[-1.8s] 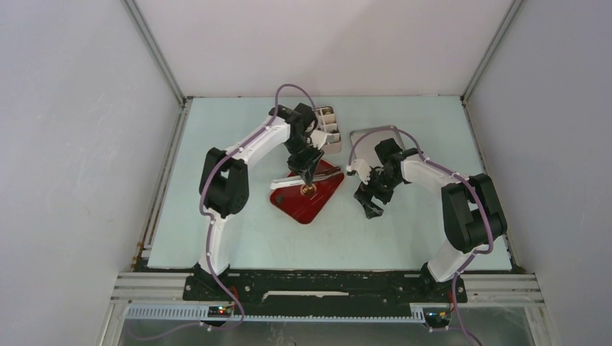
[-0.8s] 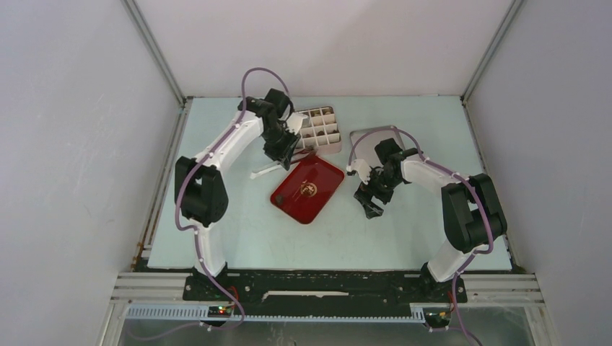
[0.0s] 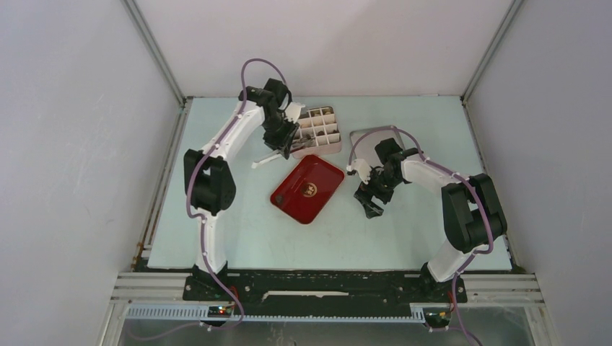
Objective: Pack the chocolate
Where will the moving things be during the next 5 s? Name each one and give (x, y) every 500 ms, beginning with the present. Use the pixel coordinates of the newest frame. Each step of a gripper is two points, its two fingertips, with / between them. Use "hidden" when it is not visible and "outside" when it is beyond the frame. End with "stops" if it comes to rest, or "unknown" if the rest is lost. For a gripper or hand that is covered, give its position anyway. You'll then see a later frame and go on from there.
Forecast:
metal tongs with white handle: (284, 154) (281, 157) (263, 175) (248, 190) (247, 192) (249, 196) (250, 196) (258, 184) (262, 179) (254, 187) (256, 188)
robot's left gripper: (283, 155)/(287, 157) (282, 155)/(288, 158) (274, 150)/(279, 152) (246, 195)/(250, 199) (245, 195)/(251, 200) (248, 198)/(253, 203) (245, 199)/(251, 205) (256, 188)/(260, 192) (258, 185)/(263, 189) (249, 189)/(255, 195) (251, 191)/(257, 197)

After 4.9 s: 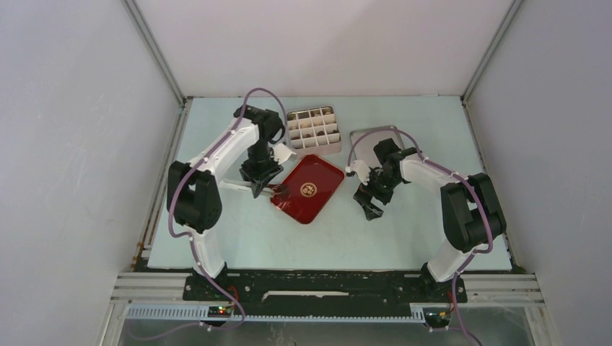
metal tongs with white handle: (255, 188) (261, 183) (273, 166) (288, 146) (291, 143) (292, 142) (289, 140) (251, 165) (229, 168) (226, 175) (229, 183)
dark chocolate piece: (284, 193) (291, 187) (303, 167) (317, 143) (320, 139) stops
robot's left gripper: (251, 191)/(256, 196) (258, 187)/(263, 192) (271, 165)/(276, 170) (284, 148)/(290, 152) (289, 146)/(294, 150) (290, 143)/(297, 148) (286, 141)/(293, 146) (245, 168)/(253, 172) (218, 170)/(227, 170) (221, 180)/(231, 180) (222, 188)/(233, 188)

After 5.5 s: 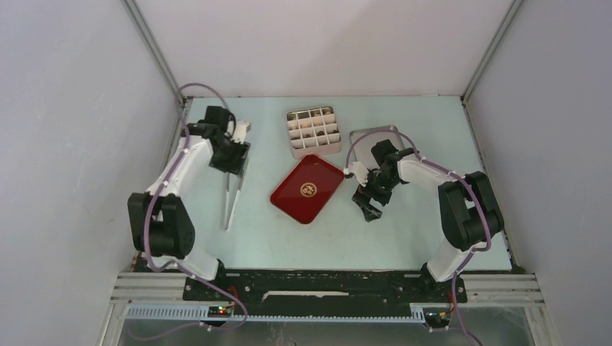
red tray: (307, 189) (306, 189) (305, 189) (276, 192) (275, 192) (275, 192) (275, 192) (274, 195) (270, 204) (267, 213) (267, 214)
chocolate box with dividers: (314, 132) (314, 132) (314, 132) (314, 132) (314, 132) (314, 132) (314, 132) (318, 147) (326, 168) (333, 190) (334, 191)
dark chocolate piece: (322, 142) (322, 142) (322, 142) (322, 142) (322, 142) (322, 142) (322, 142) hidden hidden (341, 209) (341, 209)
robot's left gripper: (228, 172)/(241, 176) (289, 178)/(297, 183) (279, 191)/(287, 194) (238, 194)/(248, 194) (270, 163)/(279, 168) (306, 133)/(314, 141) (311, 144)/(317, 150) (318, 165)/(319, 166) (328, 209)/(328, 211) (317, 187)/(320, 199) (269, 152)/(280, 159)
robot's right gripper: (367, 220)/(374, 201) (373, 210)/(383, 192) (373, 209)/(384, 191) (372, 210)/(383, 191) (373, 207)/(385, 189) (377, 202)/(390, 185) (377, 202)/(390, 185) (385, 191)/(402, 176) (387, 174)/(402, 160) (369, 148)/(385, 143) (349, 147)/(364, 143)

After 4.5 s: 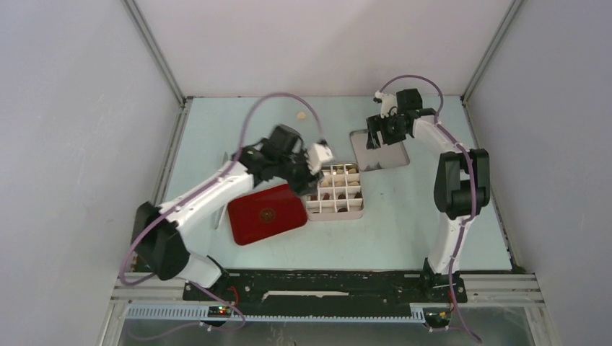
metal tongs with white handle: (226, 189) (226, 189) (226, 189) (225, 189) (224, 183) (224, 184) (224, 183) (221, 182) (215, 182) (214, 183) (241, 170)
robot's left gripper: (312, 179)/(316, 191) (265, 153)/(276, 160) (208, 196)/(220, 198) (211, 199)/(217, 199) (220, 196)/(220, 196) (228, 166)/(229, 166) (213, 180)/(225, 180) (210, 186)/(221, 186) (204, 190)/(212, 189) (206, 195)/(206, 195) (219, 183)/(219, 183)
robot's right gripper: (367, 147)/(383, 142) (348, 148)/(364, 143) (359, 136)/(378, 130) (359, 137)/(376, 129) (357, 140)/(373, 132) (350, 149)/(363, 138) (349, 152)/(360, 140) (350, 152)/(362, 141) (350, 153)/(361, 142) (351, 153)/(362, 142) (348, 158)/(359, 144)

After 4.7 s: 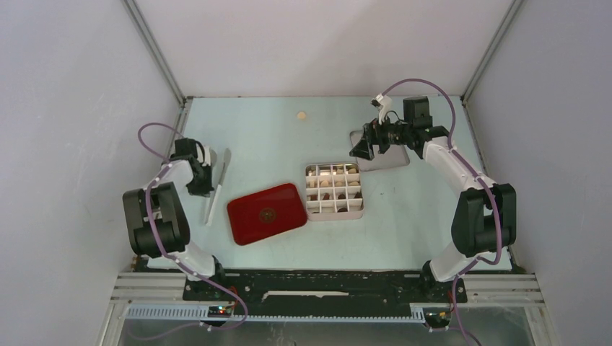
metal tongs with white handle: (215, 184) (260, 167) (284, 184) (292, 184) (296, 180) (297, 175) (292, 169) (287, 163) (282, 146) (279, 142) (276, 139)
robot's left gripper: (208, 195)/(208, 195) (253, 174)/(253, 174) (276, 187)/(276, 187) (279, 189)/(279, 189) (270, 156)/(285, 174) (289, 169)/(297, 187) (296, 182)/(298, 192) (288, 176)/(290, 183) (271, 139)/(277, 143) (271, 124)/(282, 126) (265, 137)/(281, 142)
robot's right gripper: (350, 153)/(362, 142) (336, 177)/(340, 154) (331, 197)/(329, 172) (327, 191)/(327, 191) (336, 184)/(336, 184) (337, 182)/(337, 182) (339, 178)/(339, 178) (354, 170)/(354, 160) (370, 160)/(372, 148) stops

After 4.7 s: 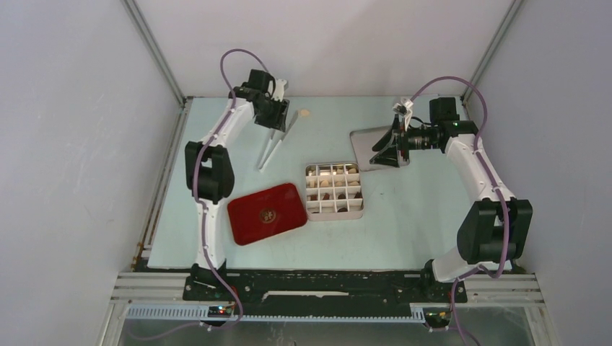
metal tongs with white handle: (277, 140) (275, 138) (274, 138) (272, 139) (274, 147) (288, 165) (298, 182) (302, 184) (309, 179) (318, 179) (323, 173)
robot's left gripper: (272, 127)/(284, 130) (260, 141)/(274, 144) (264, 132)/(272, 133) (265, 146)/(267, 146) (257, 148)/(257, 148) (278, 179)/(278, 179) (287, 188)/(287, 188) (293, 160)/(305, 176) (317, 168)/(322, 179) (317, 183)/(321, 189) (326, 175)/(328, 180)
robot's right gripper: (370, 160)/(372, 149) (369, 162)/(371, 152) (366, 164)/(367, 154) (365, 165)/(367, 155) (363, 166)/(365, 155) (341, 188)/(341, 168) (336, 186)/(335, 181) (340, 181)/(340, 181) (348, 171)/(348, 171) (352, 167)/(352, 167) (357, 160)/(357, 160)

